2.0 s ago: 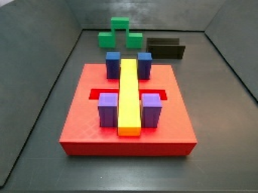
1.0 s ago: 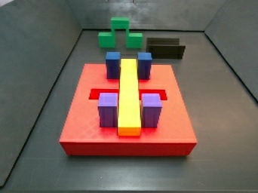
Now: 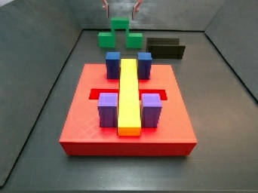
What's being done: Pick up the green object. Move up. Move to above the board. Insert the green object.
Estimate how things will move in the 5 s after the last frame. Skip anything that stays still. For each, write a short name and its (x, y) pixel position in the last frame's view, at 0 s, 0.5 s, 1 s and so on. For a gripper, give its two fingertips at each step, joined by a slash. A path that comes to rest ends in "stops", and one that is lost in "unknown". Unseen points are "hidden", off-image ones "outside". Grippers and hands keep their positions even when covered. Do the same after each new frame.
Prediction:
green arch-shaped block: (120, 34) (120, 34) (120, 33) (120, 32) (121, 31) (120, 33) (120, 19) (120, 2) hidden hidden hidden
gripper: (132, 18)/(108, 16) (131, 25)/(108, 24) (131, 28)/(108, 27) (126, 27)/(116, 26) (126, 25)/(115, 25) (125, 27)/(115, 27) (125, 13)/(114, 13) outside outside outside outside

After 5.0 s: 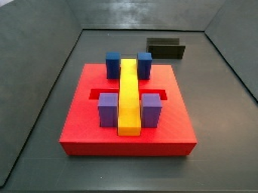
green arch-shaped block: hidden (125, 2) (129, 18) (136, 40) (141, 57) (132, 62) (127, 66) (128, 72) (129, 75) (129, 77) (129, 82)
gripper: outside outside outside (147, 28)/(123, 29) (152, 47)/(130, 47) (143, 53)/(122, 52) (137, 58)/(117, 57) (139, 63)/(118, 62) (139, 66)/(119, 64) (138, 70)/(119, 68) (141, 73)/(122, 72)

